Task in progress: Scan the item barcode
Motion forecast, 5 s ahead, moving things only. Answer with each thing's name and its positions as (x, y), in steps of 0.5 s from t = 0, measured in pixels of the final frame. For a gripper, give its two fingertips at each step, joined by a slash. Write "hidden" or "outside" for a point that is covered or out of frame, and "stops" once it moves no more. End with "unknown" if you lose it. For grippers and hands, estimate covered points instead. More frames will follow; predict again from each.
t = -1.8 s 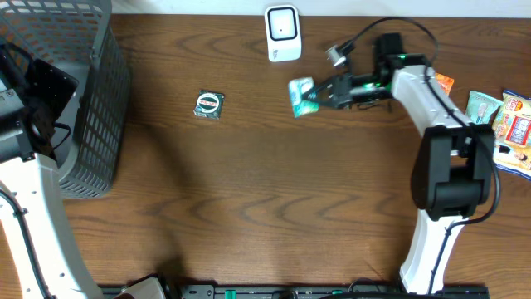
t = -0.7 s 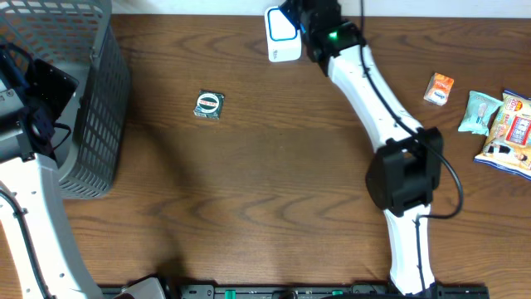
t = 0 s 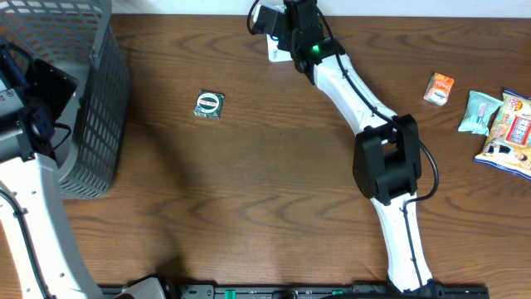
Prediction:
green tissue pack: hidden hidden (462, 85) (461, 90) (459, 99) (457, 106) stops
robot's right gripper: (289, 15)/(289, 15) (302, 7)/(302, 7) (439, 45)/(439, 45) (455, 82)/(476, 82) (436, 60)/(441, 61) (425, 83)/(425, 83) (423, 74)/(429, 75) (284, 51)/(310, 49) (194, 70)/(230, 57) (193, 86)/(230, 75) (181, 87)/(205, 79)

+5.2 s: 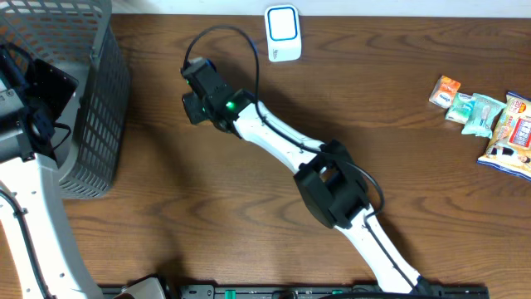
dark green box with round white label: hidden (209, 105) (208, 104) hidden hidden hidden (265, 103) stops
robot's right gripper: (187, 103)/(199, 98) (210, 107)/(221, 102) (217, 102)/(232, 96) (179, 78)/(201, 70) (195, 100)/(217, 92) (228, 116)/(250, 108) (277, 106)/(302, 98) (250, 97)/(274, 69) (257, 125)/(265, 94) (264, 138)/(274, 106) (250, 107)/(267, 73)

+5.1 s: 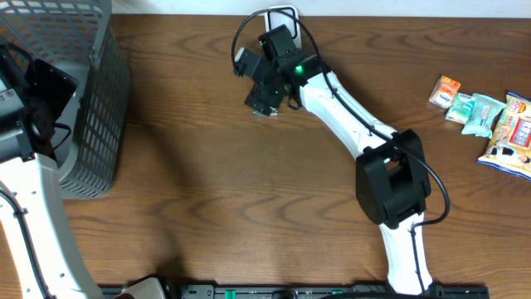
dark green box with round white label: (265, 103) (265, 103) (265, 113) (266, 101) (266, 103) (268, 108) (270, 114) (272, 120) (276, 123) (280, 123) (289, 86)
robot's right gripper: (250, 99)/(268, 66) (255, 119)/(269, 89) (268, 137)/(283, 112) (257, 112)/(276, 84) (255, 104)/(275, 77) (258, 106)/(279, 81) (258, 119)/(279, 94) (258, 126)/(270, 110) (272, 128)/(278, 122) (277, 128)/(280, 125) (275, 82)/(279, 82)

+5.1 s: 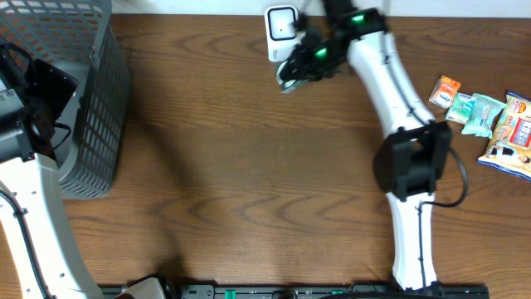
dark green box with round white label: (290, 76) (322, 50) (313, 50) hidden hidden (290, 83) (290, 83) hidden hidden (284, 12) (271, 23)
robot's right gripper: (285, 72)/(289, 73) (312, 45)/(314, 51) (305, 46)/(307, 50) (282, 9)/(289, 10) (283, 4)/(292, 4) (286, 49)/(301, 45) (271, 75)/(304, 70) (279, 86)/(300, 85) (275, 81)/(293, 82) (274, 3)/(281, 16) (258, 15)/(256, 35)

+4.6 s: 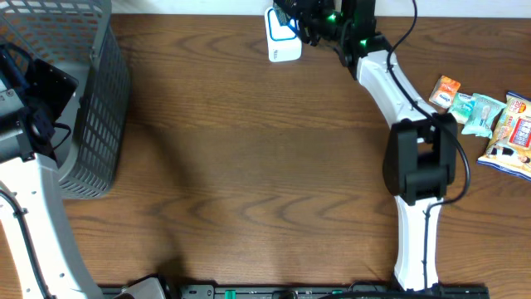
dark green box with round white label: (284, 12) (268, 26) (276, 27) (294, 25) (328, 32) (362, 38) (395, 50) (426, 69) (457, 89) (475, 100) (475, 100)
robot's right gripper: (276, 1)/(280, 16) (257, 14)/(255, 34) (277, 12)/(273, 32) (284, 8)/(280, 28) outside/(324, 15) (361, 6)/(354, 25) (420, 22)/(420, 43) (481, 69)/(492, 88) (479, 77)/(507, 108) (492, 69)/(528, 107) (412, 132)/(454, 158)

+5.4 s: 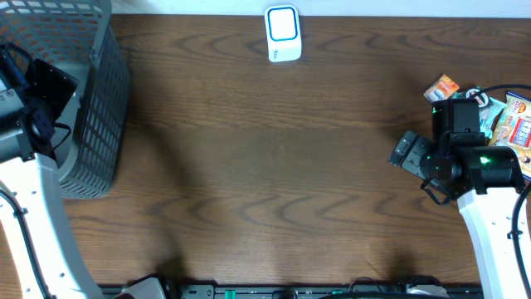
gray plastic basket: (56, 96) (56, 96) (56, 96) (56, 96) (56, 96) (56, 96) (56, 96) (61, 99) (73, 108) (82, 116) (85, 119)
robot's left gripper: (31, 120)/(56, 77) (31, 120)/(56, 77) (31, 120)/(56, 77) (31, 120)/(56, 77) (31, 120)/(56, 77) (31, 120)/(56, 77) (31, 120)/(56, 77) (35, 126)/(60, 83) (66, 164)/(94, 125) (115, 150)/(152, 131) (99, 116)/(141, 102)
robot's right gripper: (400, 153)/(442, 177) (397, 152)/(438, 174) (393, 167)/(436, 177) (390, 165)/(435, 168) (385, 168)/(430, 168) stops

